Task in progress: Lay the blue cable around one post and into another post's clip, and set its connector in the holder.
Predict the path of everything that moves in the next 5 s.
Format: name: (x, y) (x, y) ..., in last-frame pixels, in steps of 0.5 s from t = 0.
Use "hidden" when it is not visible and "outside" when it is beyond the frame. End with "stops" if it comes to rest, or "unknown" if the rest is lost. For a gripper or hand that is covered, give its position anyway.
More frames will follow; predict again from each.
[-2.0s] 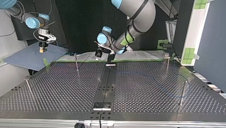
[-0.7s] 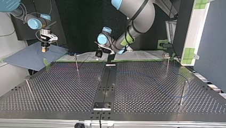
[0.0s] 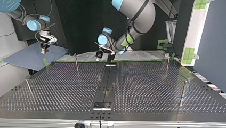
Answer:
robot's left gripper: (97, 60) (96, 59) (93, 54) (84, 47) (83, 47) (83, 47) (83, 47) (86, 49) (92, 55) (99, 64) (103, 65)

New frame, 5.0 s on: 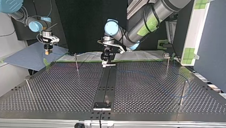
blue cable: (130, 71) (130, 71) (130, 71) (129, 71) (128, 71) (127, 70) (126, 70) (123, 68) (120, 66) (119, 65) (118, 65)
robot's left gripper: (103, 65) (108, 62) (111, 58) (116, 54) (121, 46) (125, 39) (130, 30) (134, 24) (135, 25) stops
robot's right gripper: (49, 52) (49, 52) (47, 52) (42, 54) (39, 58) (42, 63) (47, 62) (37, 65) (25, 69) (27, 67) (25, 68)

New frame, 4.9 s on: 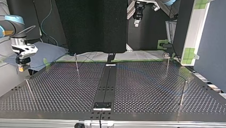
robot's right gripper: (25, 68) (25, 70) (27, 73) (29, 74) (28, 75) (30, 74) (29, 76) stops

